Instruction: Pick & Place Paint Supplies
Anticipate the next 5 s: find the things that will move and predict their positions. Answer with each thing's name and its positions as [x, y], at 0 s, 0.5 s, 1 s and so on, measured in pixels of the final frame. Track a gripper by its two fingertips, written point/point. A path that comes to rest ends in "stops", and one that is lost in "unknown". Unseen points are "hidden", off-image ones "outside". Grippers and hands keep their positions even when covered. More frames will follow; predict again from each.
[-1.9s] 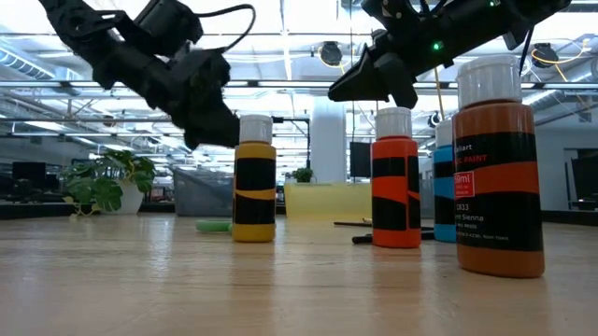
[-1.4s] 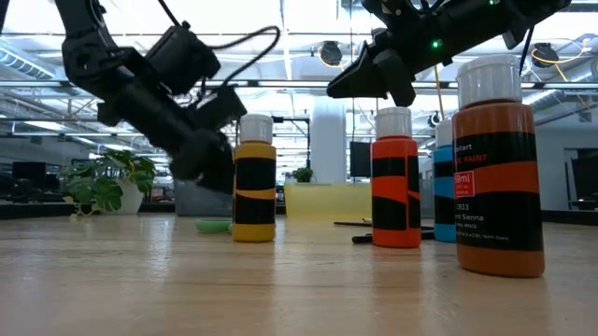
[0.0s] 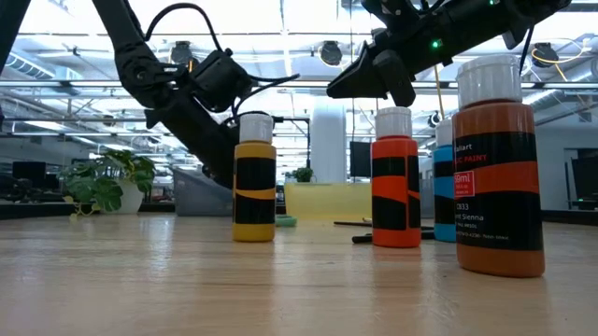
robot's left gripper: [266, 198]/[274, 200] [264, 216]/[272, 221] [244, 236]/[258, 232] [246, 237]/[259, 233] [248, 237]/[261, 233] [248, 237]/[261, 233] [249, 237]/[262, 232] [249, 238]/[262, 233] [249, 238]/[262, 233] [273, 169]/[281, 162] [253, 166]/[259, 163]
robot's right gripper: [326, 95]/[327, 91] [326, 94]/[327, 91] [326, 96]/[327, 92] [315, 116]/[318, 117] [288, 193]/[291, 188] [288, 228]/[292, 221] [289, 228]/[291, 224] [278, 242]/[282, 237] [281, 254]/[281, 254] [272, 219]/[272, 219] [269, 190]/[269, 190]

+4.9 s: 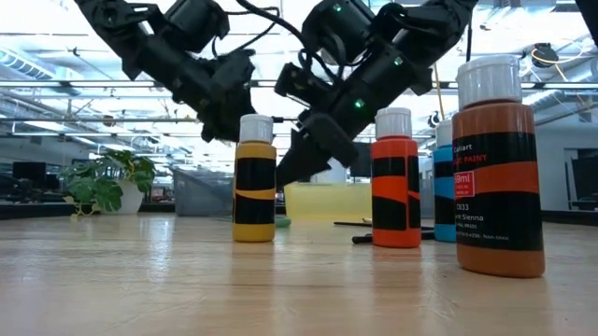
green-handled scissors: [263, 223] [270, 220] [277, 217] [277, 217] [279, 217] [281, 217] [281, 217] [281, 217] [282, 213] [277, 177] [270, 153]
robot's left gripper: [268, 148]/[273, 141] [220, 221]/[228, 224] [221, 236]/[231, 239] [222, 236]/[232, 239] [225, 236]/[235, 239] [228, 236]/[237, 238] [230, 236]/[239, 238] [231, 236]/[240, 238] [233, 236]/[242, 237] [258, 169]/[265, 163] [268, 141]/[273, 131]
robot's right gripper: [267, 190]/[267, 190] [269, 190]/[269, 190] [277, 192]/[279, 187] [289, 207]/[300, 209] [308, 190]/[318, 193] [324, 197]/[334, 202] [318, 215]/[329, 220] [310, 208]/[321, 216] [313, 216]/[315, 217] [314, 164]/[315, 165] [311, 127]/[311, 128]

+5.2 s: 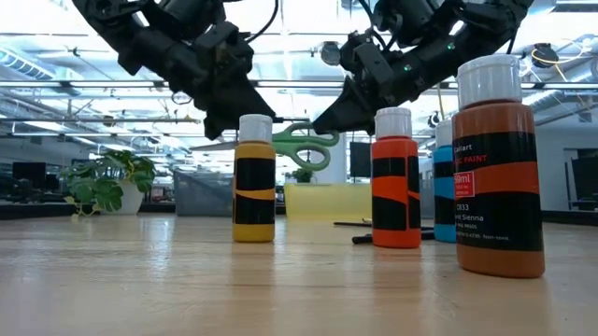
green-handled scissors: [268, 146] [274, 134] [279, 126] [281, 126] [283, 127] [282, 128] [281, 126] [275, 118] [269, 109] [223, 115] [221, 166]
robot's left gripper: [272, 128]/[274, 114] [266, 132]/[267, 118] [264, 134]/[265, 120] [267, 132]/[267, 120] [274, 125]/[274, 114] [276, 123]/[278, 114] [269, 126]/[267, 115] [263, 136]/[263, 128] [248, 113]/[248, 112] [212, 118]/[212, 118] [218, 165]/[218, 164]
robot's right gripper: [311, 128]/[312, 129] [317, 118]/[318, 119] [322, 100]/[322, 101] [322, 101]/[323, 102] [324, 103]/[324, 104] [324, 100]/[324, 102] [322, 97]/[322, 99] [321, 94]/[321, 95] [320, 94]/[321, 99] [320, 96]/[323, 101] [318, 91]/[321, 97]

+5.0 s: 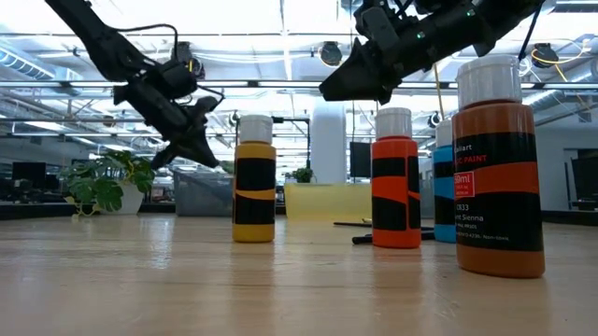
robot's left gripper: [218, 165]/[218, 164] [217, 169]/[224, 160] [218, 128]/[226, 113] [197, 152]/[206, 143] [179, 160]/[191, 157] [175, 176]/[187, 175] [182, 175]/[194, 172] [216, 101]/[221, 92] [219, 99]/[223, 90] [219, 99]/[223, 89] [220, 105]/[224, 95]
robot's right gripper: [318, 91]/[321, 97] [318, 91]/[321, 97] [318, 92]/[321, 97] [319, 92]/[322, 98] [318, 92]/[322, 97] [318, 92]/[322, 97] [319, 93]/[322, 98] [341, 110]/[344, 114] [372, 116]/[370, 122] [482, 94]/[464, 107] [540, 166]/[519, 175]

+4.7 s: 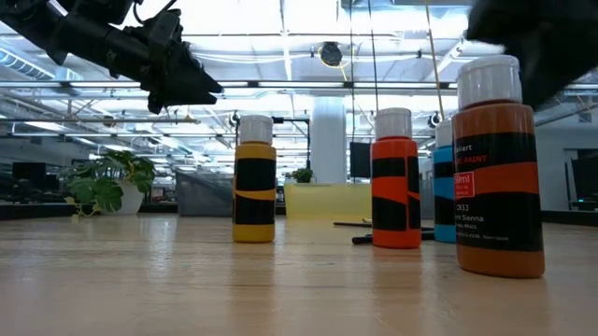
blue paint bottle: [454, 183] [454, 183] [454, 183] [454, 183] [437, 155] [389, 118] [349, 101] [344, 101] [340, 94] [337, 86] [335, 102]
robot's left gripper: [219, 99]/[223, 88] [224, 113]/[229, 103] [238, 111]/[244, 101] [238, 111]/[244, 101] [239, 108]/[245, 97] [300, 46]/[304, 31] [341, 77]/[353, 67] [346, 76]/[356, 65] [357, 77]/[364, 69] [350, 67]/[356, 61] [324, 64]/[330, 59]
robot's right gripper: [511, 121]/[497, 131] [533, 151]/[503, 165] [504, 179]/[460, 190] [468, 210]/[431, 208] [434, 196]/[423, 197] [362, 106]/[361, 108] [340, 116]/[341, 117] [336, 110]/[336, 112] [335, 108]/[336, 110] [336, 113]/[337, 115] [362, 104]/[363, 111]

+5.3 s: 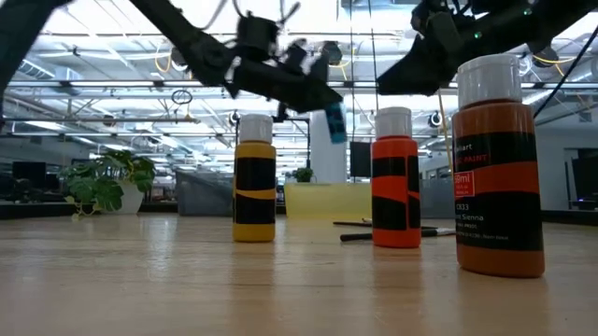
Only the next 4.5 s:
blue paint bottle: [335, 115] [361, 150] [338, 157] [315, 164] [298, 172] [300, 185] [302, 193] stops
robot's left gripper: [335, 101]/[341, 96] [362, 130]/[369, 126] [339, 130]/[345, 126] [305, 144]/[308, 142] [305, 152]/[306, 152] [303, 156]/[304, 157] [304, 159]/[307, 161] [294, 141]/[299, 141] [275, 122]/[277, 114] [269, 130]/[273, 120]
robot's right gripper: [375, 80]/[376, 87] [379, 84]/[380, 90] [381, 88]/[382, 94] [379, 95]/[380, 101] [360, 101]/[362, 106] [359, 100]/[361, 105] [359, 100]/[361, 105] [359, 100]/[361, 105] [360, 57]/[355, 73] [406, 65]/[382, 89]

